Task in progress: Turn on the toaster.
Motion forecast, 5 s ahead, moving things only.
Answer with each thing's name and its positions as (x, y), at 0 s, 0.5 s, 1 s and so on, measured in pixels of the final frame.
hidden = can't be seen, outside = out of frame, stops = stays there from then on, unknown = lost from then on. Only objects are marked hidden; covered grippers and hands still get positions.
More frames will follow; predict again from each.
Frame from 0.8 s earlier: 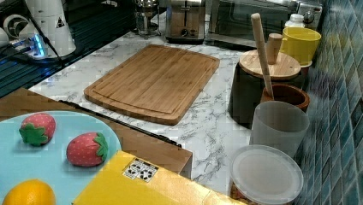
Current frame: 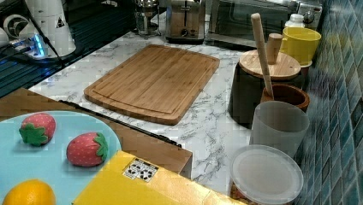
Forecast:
black toaster lever: (185, 9) (185, 9) (185, 9) (185, 9) (185, 9) (185, 9) (185, 9) (185, 16) (185, 21) stops

